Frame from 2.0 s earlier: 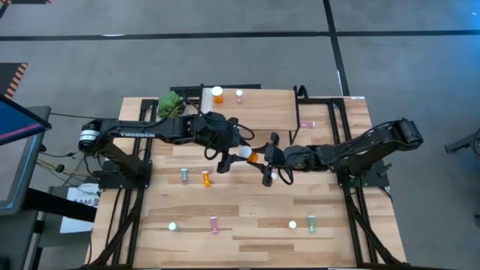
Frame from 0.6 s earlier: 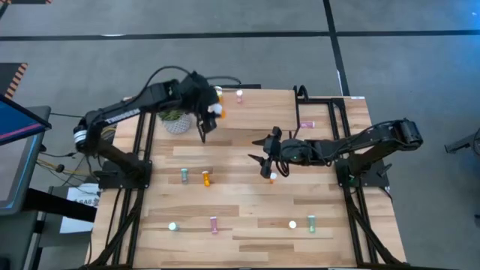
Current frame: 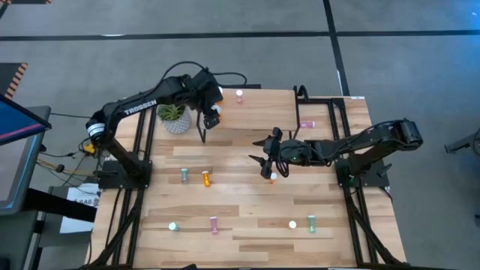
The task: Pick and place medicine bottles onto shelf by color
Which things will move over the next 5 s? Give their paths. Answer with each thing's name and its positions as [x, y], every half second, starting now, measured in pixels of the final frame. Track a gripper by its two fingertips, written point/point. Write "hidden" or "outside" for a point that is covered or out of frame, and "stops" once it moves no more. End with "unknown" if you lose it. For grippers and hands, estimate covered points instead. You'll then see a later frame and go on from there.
robot's left gripper: [214, 107]/[217, 115] [215, 105]/[218, 115] [218, 103]/[221, 113] [220, 94]/[224, 104] [218, 97]/[221, 108] [219, 141]/[219, 153] [222, 146]/[222, 159] [218, 144]/[218, 157] stops
robot's right gripper: [249, 156]/[253, 144] [249, 156]/[253, 144] [249, 156]/[253, 144] [254, 154]/[258, 142] [282, 143]/[287, 132] [289, 144]/[295, 134] [301, 125]/[310, 121] [304, 122]/[314, 119] [311, 121]/[321, 121] stops

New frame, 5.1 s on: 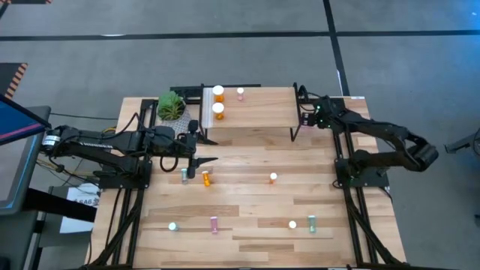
pink medicine bottle: [307, 124] [307, 126] [308, 141] [308, 144] hidden hidden [308, 144] [308, 144] [308, 144] hidden hidden
robot's right gripper: [308, 119]/[318, 120] [306, 121]/[313, 121] [306, 137]/[313, 137] [311, 136]/[318, 136] [298, 144]/[303, 141] [291, 139]/[296, 137] [289, 131]/[293, 129] [288, 130]/[293, 128] [289, 140]/[297, 136] [303, 156]/[309, 148] [309, 151]/[318, 146]

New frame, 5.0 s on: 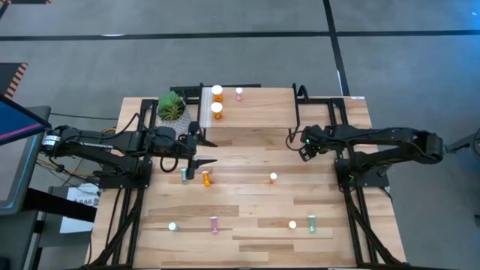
robot's left gripper: [218, 147]/[217, 160] [218, 147]/[217, 160] [218, 148]/[217, 160] [218, 147]/[217, 160] [218, 147]/[217, 160] [218, 147]/[217, 160] [209, 142]/[209, 155] [204, 145]/[203, 158] [191, 145]/[190, 158] [186, 144]/[185, 157] [190, 145]/[189, 158]
robot's right gripper: [309, 151]/[318, 146] [312, 138]/[323, 136] [311, 141]/[321, 139] [303, 156]/[312, 154] [300, 162]/[309, 160] [304, 161]/[313, 161] [303, 165]/[311, 166] [299, 163]/[308, 166] [299, 162]/[310, 167] [297, 162]/[308, 165] [301, 164]/[306, 165]

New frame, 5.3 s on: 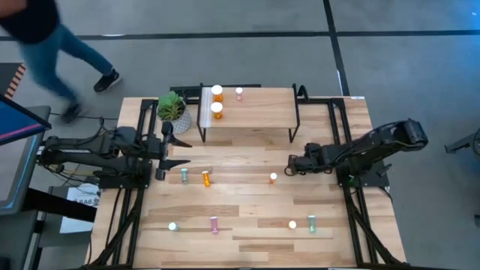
pink medicine bottle: hidden [290, 163] [274, 155] [265, 151] [262, 151] [261, 151] [260, 151] [258, 147] [249, 126] [239, 105] [239, 105]
robot's left gripper: [193, 147]/[191, 160] [203, 151]/[201, 164] [234, 151]/[231, 163] [253, 146]/[250, 160] [260, 144]/[257, 157] [260, 141]/[258, 154] [258, 145]/[258, 151] [258, 145]/[257, 150] [248, 121]/[248, 126] [238, 101]/[240, 105] [237, 100]/[239, 104]
robot's right gripper: [302, 166]/[307, 166] [289, 169]/[293, 168] [272, 163]/[276, 159] [265, 158]/[268, 153] [262, 157]/[265, 152] [260, 157]/[263, 152] [260, 157]/[263, 152] [260, 157]/[263, 151] [260, 156]/[266, 146] stops

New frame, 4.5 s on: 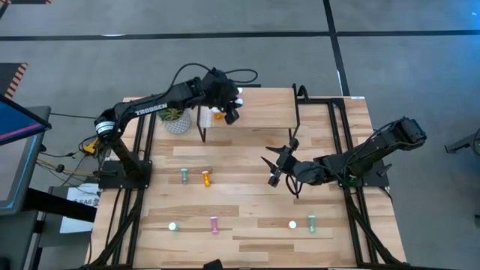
robot's left gripper: [238, 101]/[240, 105] [237, 100]/[239, 104] [237, 101]/[239, 105] [237, 102]/[239, 106] [237, 101]/[239, 107] [237, 98]/[241, 105] [236, 105]/[238, 115] [217, 160]/[218, 170] [209, 185]/[210, 195] [212, 208]/[214, 216] [214, 222]/[219, 229]
robot's right gripper: [261, 156]/[266, 147] [261, 156]/[267, 147] [261, 156]/[267, 147] [261, 156]/[267, 147] [261, 156]/[267, 147] [261, 156]/[267, 147] [261, 157]/[267, 147] [263, 161]/[268, 151] [264, 174]/[268, 164] [266, 182]/[269, 173] [268, 187]/[270, 177]

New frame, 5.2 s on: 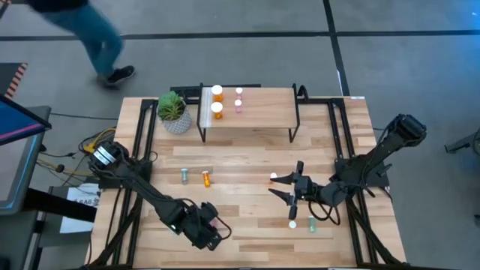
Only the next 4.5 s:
pink medicine bottle: [214, 225] [214, 225] [222, 225] [232, 226] [235, 226] [235, 226] [235, 226] [234, 225] stops
robot's left gripper: [212, 227]/[217, 233] [210, 223]/[216, 228] [212, 222]/[218, 226] [224, 223]/[228, 230] [223, 224]/[225, 234] [228, 223]/[232, 237] [232, 220]/[237, 233] [227, 220]/[232, 232] [224, 219]/[228, 228] [223, 219]/[225, 225]

